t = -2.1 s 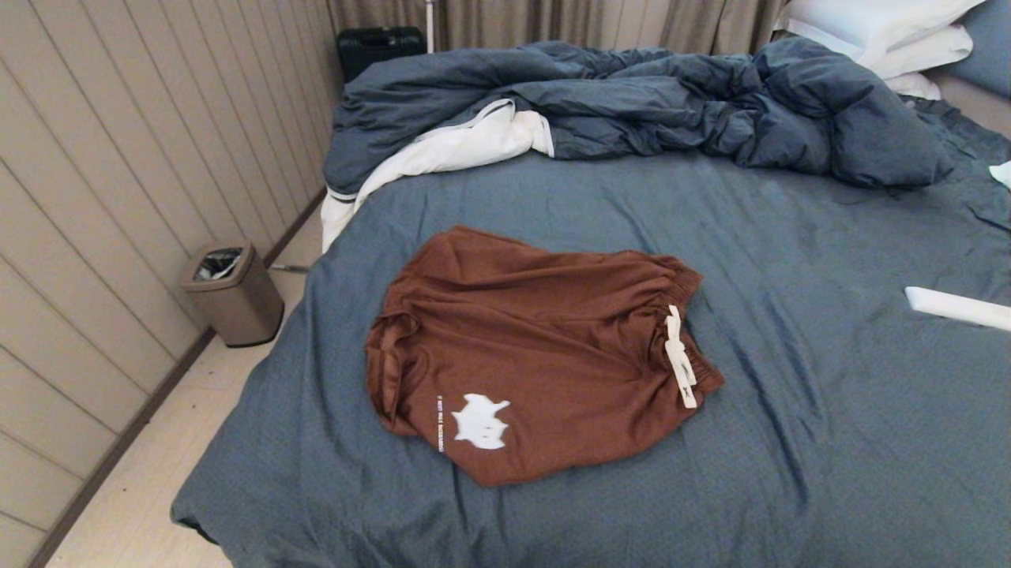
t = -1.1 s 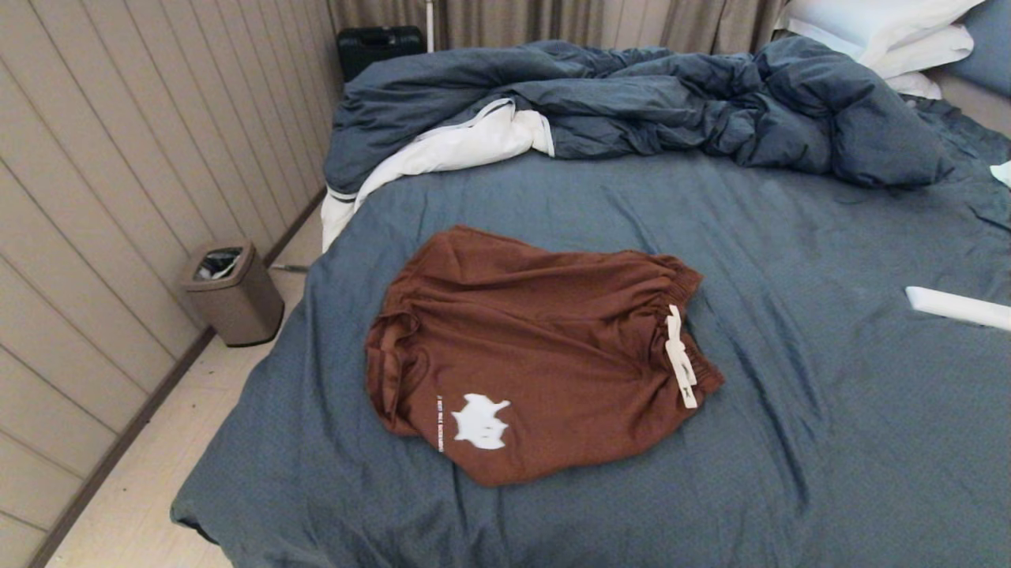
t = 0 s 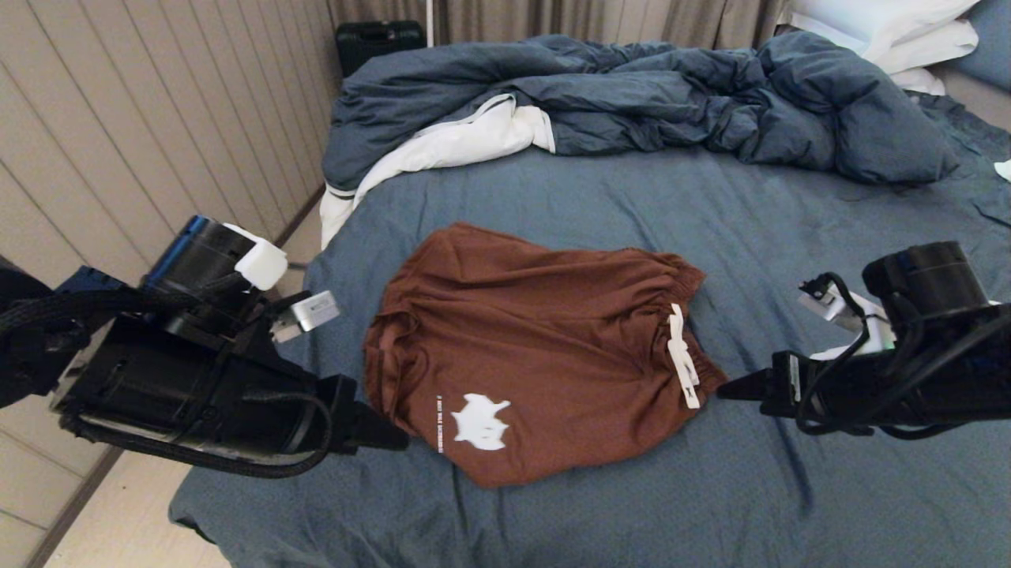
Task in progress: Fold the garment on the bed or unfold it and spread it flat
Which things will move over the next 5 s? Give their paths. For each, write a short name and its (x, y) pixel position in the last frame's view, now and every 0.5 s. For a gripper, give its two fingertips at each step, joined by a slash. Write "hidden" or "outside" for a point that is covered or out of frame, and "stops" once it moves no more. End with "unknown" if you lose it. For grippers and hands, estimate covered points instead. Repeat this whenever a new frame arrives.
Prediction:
robot's left gripper: (347, 457)/(403, 451) (396, 476)/(469, 465) (428, 469)/(504, 429) (423, 462)/(494, 420) (427, 430)/(475, 398) (441, 421)/(443, 420) (440, 404)/(443, 402) (440, 401)/(443, 400) (442, 398)/(444, 397) (434, 399)/(436, 397) (411, 432)/(413, 430)
robot's right gripper: (720, 401)/(764, 415) (710, 401)/(769, 420) (704, 391)/(767, 413) (707, 391)/(772, 416) (709, 389)/(775, 414) (711, 392)/(777, 417) (683, 386)/(745, 408) (657, 379)/(714, 399) (679, 385)/(690, 389) (688, 391)/(692, 392) (739, 419)/(743, 420)

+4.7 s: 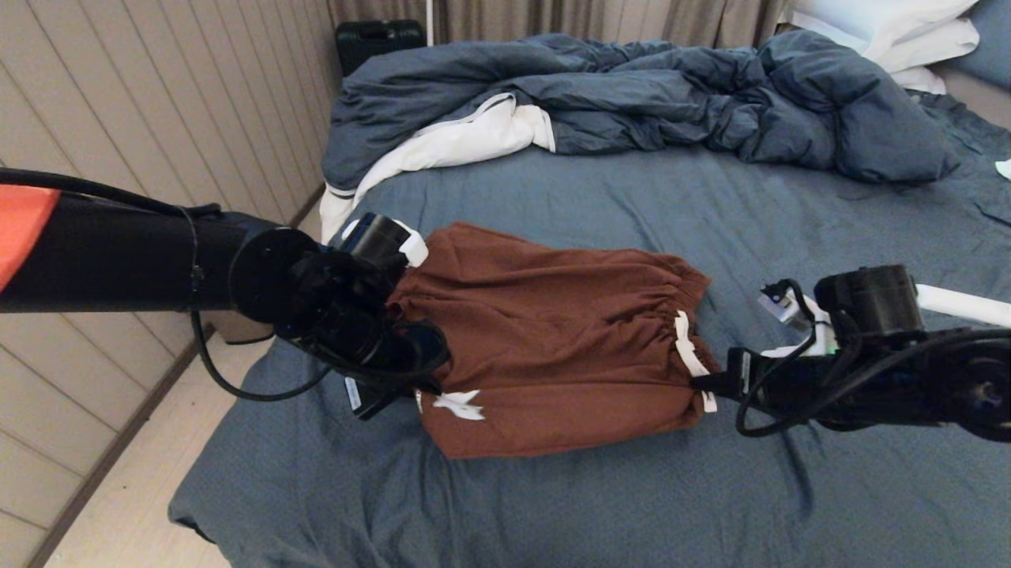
brown shorts: (529, 346) (545, 383) (569, 448) (574, 405) (580, 361) (579, 351) (578, 341) stops
robot's left gripper: (428, 399)/(431, 397) (401, 455)/(404, 453) (369, 522)/(373, 521) (384, 441)/(387, 439) (439, 318)/(442, 317) (464, 269)/(467, 268) (473, 238)/(475, 237) (477, 261)/(479, 260) (463, 259)/(499, 253) (443, 231)/(499, 219) (410, 303)/(445, 298)
robot's right gripper: (699, 391)/(703, 393) (761, 441)/(766, 443) (837, 535)/(843, 536) (848, 524)/(853, 525) (811, 453)/(816, 454) (766, 424)/(771, 425) (758, 397)/(763, 399) (744, 398)/(766, 407) (734, 383)/(781, 403) (750, 356)/(806, 382) (785, 356)/(794, 360)

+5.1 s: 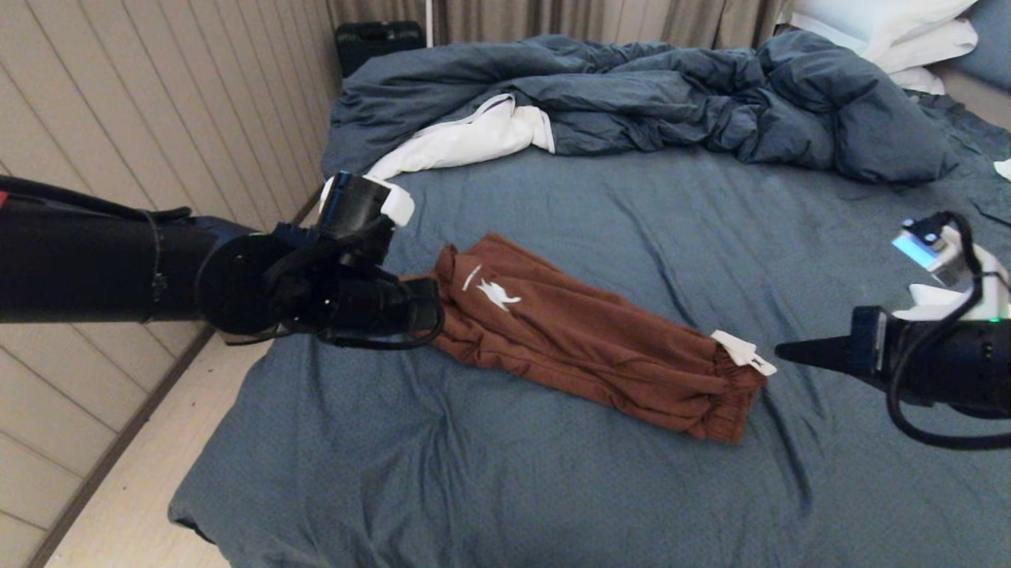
robot's left gripper: (406, 321)/(430, 317) (412, 349)/(414, 349) (462, 316)/(464, 315) (470, 333)/(471, 333) (474, 336)/(476, 335) (477, 337)/(478, 337) (478, 339)/(479, 339) (477, 338)/(479, 338) (477, 331)/(478, 331) stops
robot's right gripper: (776, 355)/(779, 357) (633, 362)/(635, 363) (575, 380)/(577, 380) (551, 362)/(553, 362) (537, 345)/(539, 345) (559, 311)/(561, 311) (594, 286)/(596, 286) (631, 263)/(633, 264) (557, 264)/(559, 264) (529, 320)/(531, 320) (515, 307)/(517, 307)

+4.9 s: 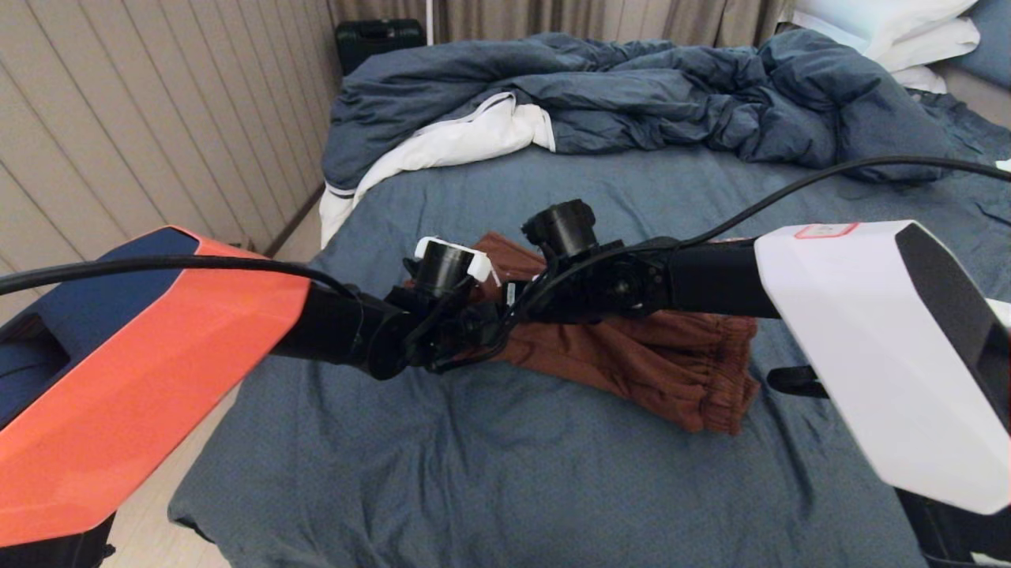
robot's left gripper: (477, 328)/(479, 328) (479, 334)/(480, 333) (480, 337)/(481, 337) (480, 333)/(481, 333) (466, 282)/(467, 281) (455, 271)/(457, 270) (442, 271)/(443, 271) (442, 273)/(443, 273) (442, 277)/(444, 277) (448, 284)/(450, 284) (449, 285)/(451, 285)
robot's right gripper: (516, 311)/(518, 311) (523, 268)/(525, 268) (594, 236)/(596, 236) (650, 211)/(652, 211) (692, 241)/(694, 241) (769, 339)/(810, 352) (773, 391)/(855, 420) (715, 400)/(796, 437) (669, 398)/(743, 431) (660, 399)/(703, 418) (675, 395)/(687, 400)

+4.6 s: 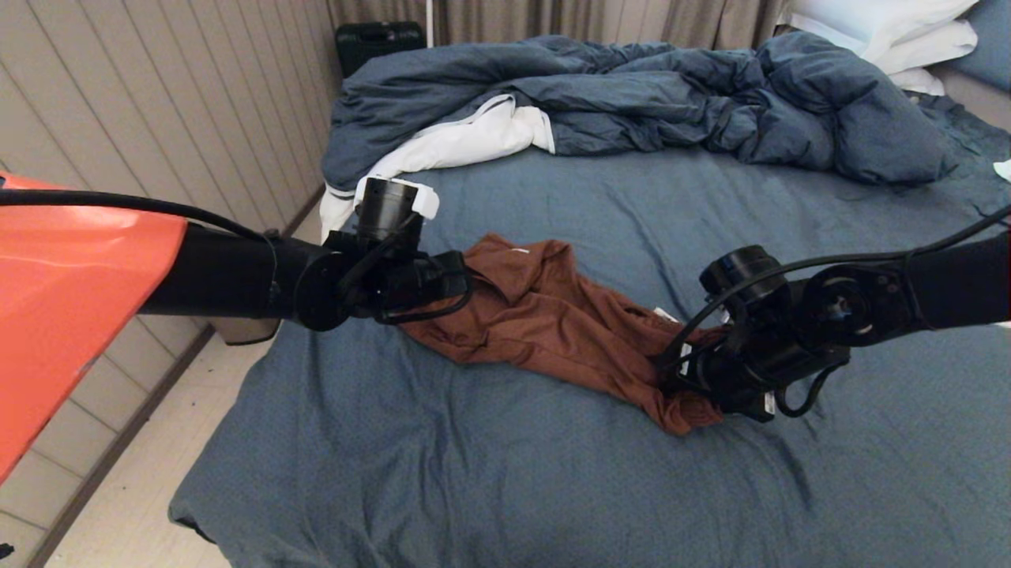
brown shorts: (569, 331) (598, 343) (627, 355) (652, 365) (655, 370) (659, 374) (658, 376) (658, 378) (658, 380) (668, 379) (677, 378)
robot's left gripper: (448, 284)/(450, 284) (452, 286)/(453, 286) (456, 292)/(458, 291) (495, 308)/(497, 308) (601, 353)/(603, 354) (635, 393)/(637, 393) (606, 337)/(608, 337) (590, 337)/(592, 338) (572, 311)/(574, 311) (546, 272)/(547, 272) (521, 246)/(523, 246)
robot's right gripper: (662, 395)/(699, 411) (681, 389)/(693, 394) (749, 402)/(763, 406) (816, 434)/(832, 437) (811, 443)/(826, 447) (806, 451)/(821, 455) (807, 458)/(822, 462) (804, 459)/(819, 463) (797, 463)/(812, 467) (795, 468)/(810, 472) (804, 457)/(819, 461)

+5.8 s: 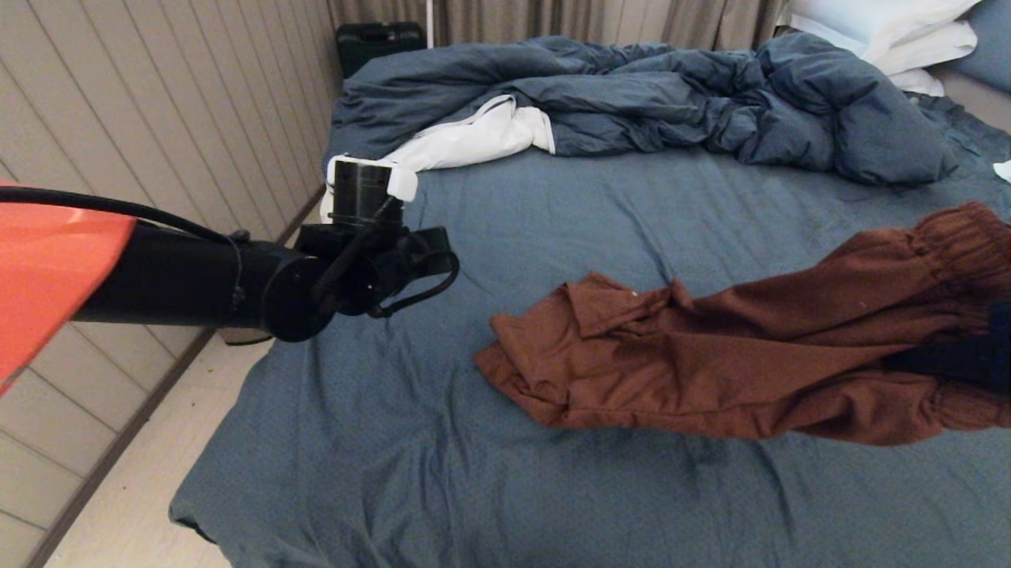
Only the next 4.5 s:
brown shorts: (761, 344) (759, 351) (643, 363) (612, 376) (602, 379) (602, 380) (601, 380) (597, 379) stops
robot's left gripper: (429, 252)/(431, 252) (408, 276)/(409, 275) (382, 326)/(384, 326) (373, 351)/(374, 351) (375, 362)/(376, 362) (370, 351)/(371, 350) (361, 346)/(363, 346) (360, 358)/(362, 358) (351, 357)/(352, 356) (347, 343)/(348, 342)
robot's right gripper: (885, 364)/(900, 368) (873, 358)/(889, 362) (681, 326)/(694, 328) (582, 338)/(593, 339) (547, 332)/(594, 333) (559, 295)/(624, 299) (621, 316)/(623, 316) (576, 333)/(578, 333) (522, 349)/(524, 348) (549, 307)/(551, 307)

